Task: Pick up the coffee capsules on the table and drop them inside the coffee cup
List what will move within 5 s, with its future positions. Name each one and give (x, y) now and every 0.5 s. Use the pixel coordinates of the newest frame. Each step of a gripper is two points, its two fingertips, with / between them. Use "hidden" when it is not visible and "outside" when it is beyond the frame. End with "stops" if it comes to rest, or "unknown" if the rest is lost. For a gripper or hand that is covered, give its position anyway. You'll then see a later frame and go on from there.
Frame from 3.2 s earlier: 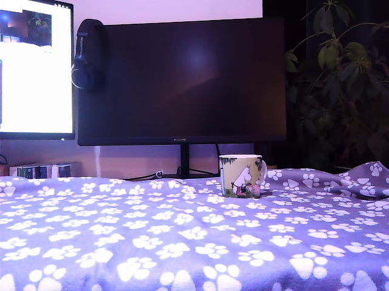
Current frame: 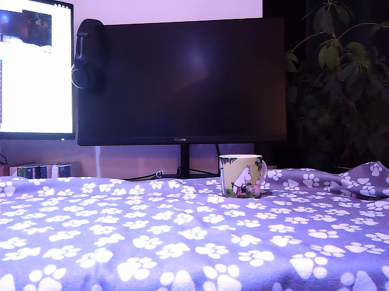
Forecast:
dark coffee capsule: hidden hidden hidden hidden hidden hidden hidden (12, 192) (41, 155) (68, 140) (88, 133)
gripper: outside outside outside outside outside outside outside (7, 200)/(19, 198) (42, 162)/(52, 160) (77, 142)/(85, 139) (108, 138)/(116, 135)

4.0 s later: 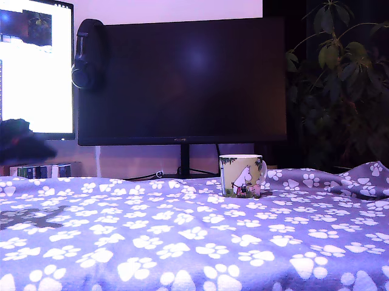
dark coffee capsule: (41, 155) (68, 140) (88, 133) (109, 126) (129, 117) (142, 107) (151, 92) (171, 80) (193, 95) (207, 88) (226, 106)
gripper: (42, 162)/(52, 160) (77, 142)/(85, 139) (108, 138)/(116, 135) (109, 143)/(116, 140) (140, 119)/(148, 115) (151, 106)/(160, 102) (163, 80)/(172, 75) (189, 92)/(198, 87) (203, 103)/(211, 99) (216, 87)/(224, 82) (235, 115)/(244, 111)

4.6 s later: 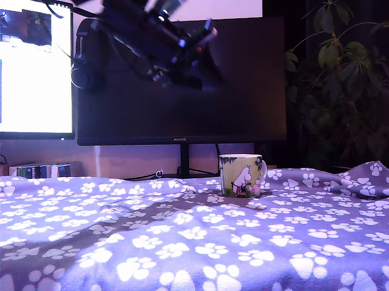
dark coffee capsule: (209, 85) (230, 111) hidden hidden hidden hidden hidden hidden hidden hidden hidden
gripper: (219, 95)/(228, 90) (236, 113)/(245, 109) (239, 137)/(248, 134) (237, 146)/(247, 144) (237, 146)/(247, 144) (235, 145)/(250, 142) (230, 145)/(255, 141) (231, 145)/(253, 141) (240, 143)/(246, 142) (237, 125)/(237, 125) (203, 109)/(203, 109)

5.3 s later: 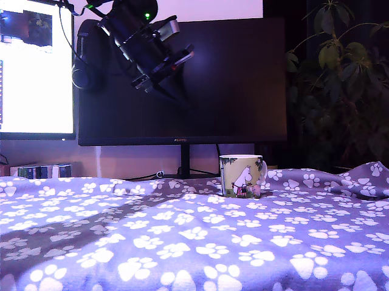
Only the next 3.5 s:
gripper: (190, 106)/(191, 106) (179, 112)/(179, 111) (129, 106)/(129, 106) (77, 120)/(77, 120) (31, 120)/(31, 120) outside outside outside

